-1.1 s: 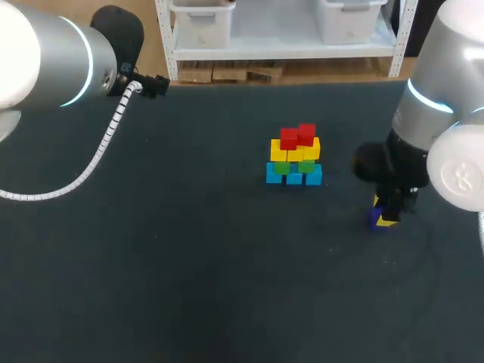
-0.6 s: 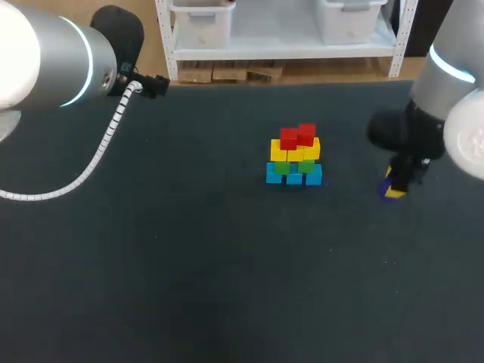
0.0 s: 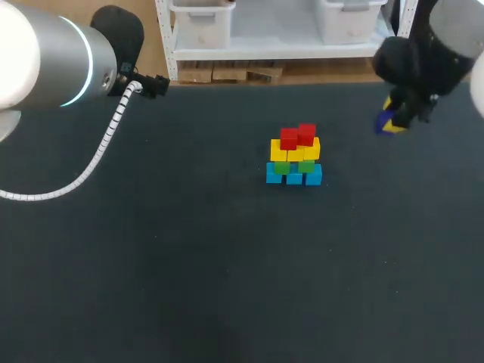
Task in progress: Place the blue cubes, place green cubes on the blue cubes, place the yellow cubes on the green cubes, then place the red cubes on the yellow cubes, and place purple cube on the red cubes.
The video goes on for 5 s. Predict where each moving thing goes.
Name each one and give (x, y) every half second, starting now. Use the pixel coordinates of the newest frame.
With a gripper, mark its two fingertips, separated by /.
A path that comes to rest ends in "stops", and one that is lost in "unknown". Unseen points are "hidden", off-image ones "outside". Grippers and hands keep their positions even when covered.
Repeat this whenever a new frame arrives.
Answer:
purple cube: (386, 123) (349, 92) (319, 101) (306, 119) (302, 121) (299, 118) (298, 119) (299, 123) stops
robot's right gripper: (390, 130)/(390, 117) (355, 98)/(352, 83) (325, 105)/(320, 92) (312, 123)/(306, 111) (306, 129)/(300, 118) (300, 120)/(298, 110) (300, 124)/(298, 114) (301, 127)/(299, 117) (300, 128)/(298, 118) (301, 131)/(297, 116) (301, 130)/(295, 101)

